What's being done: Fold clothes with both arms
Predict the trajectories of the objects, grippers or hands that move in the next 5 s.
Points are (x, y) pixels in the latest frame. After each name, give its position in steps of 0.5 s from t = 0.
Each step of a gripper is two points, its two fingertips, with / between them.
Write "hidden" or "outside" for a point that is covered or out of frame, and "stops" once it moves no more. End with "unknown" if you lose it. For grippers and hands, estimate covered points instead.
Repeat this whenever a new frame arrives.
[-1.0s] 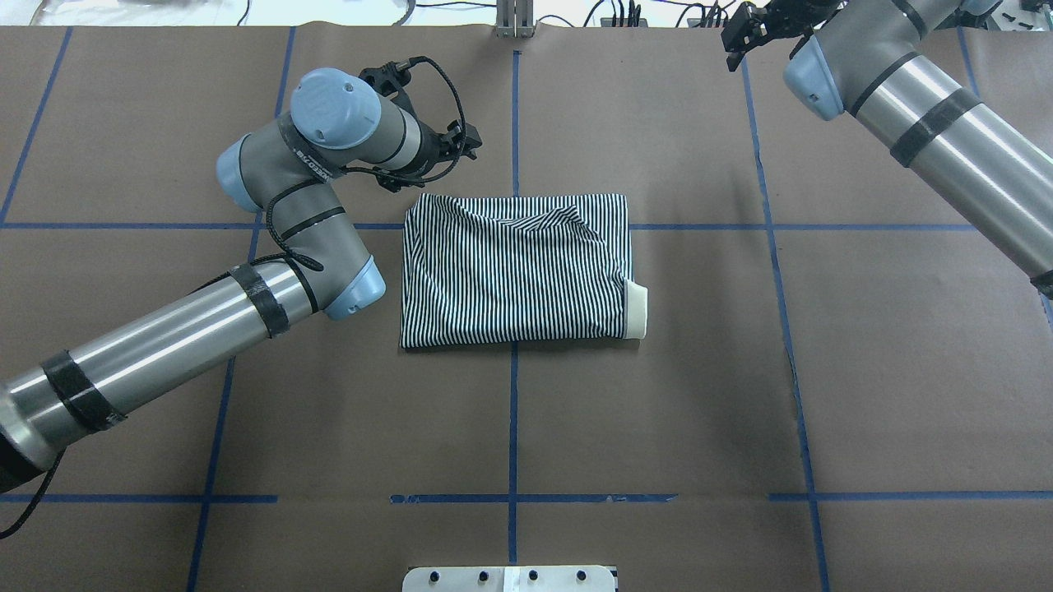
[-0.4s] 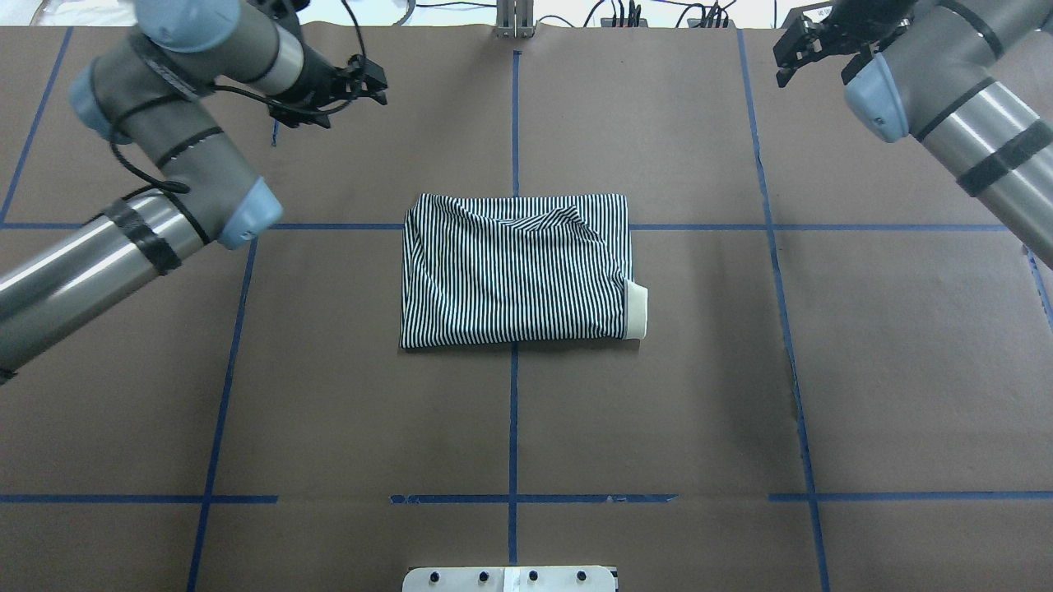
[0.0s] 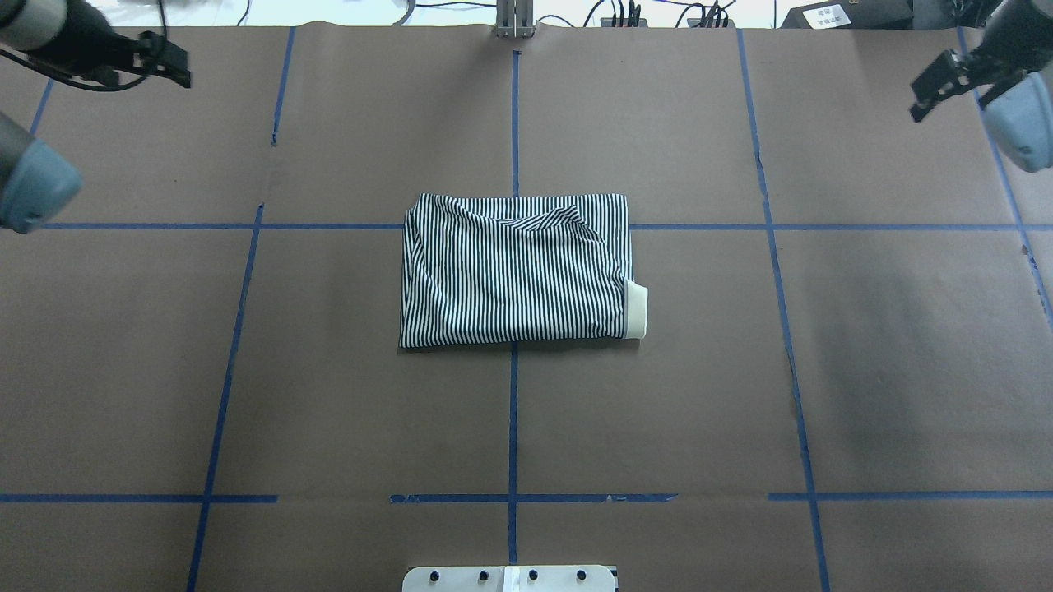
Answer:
robot's left gripper: (122, 80)/(188, 79) outside outside outside outside outside outside outside outside outside outside
robot's right gripper: (917, 116)/(981, 107) outside outside outside outside outside outside outside outside outside outside

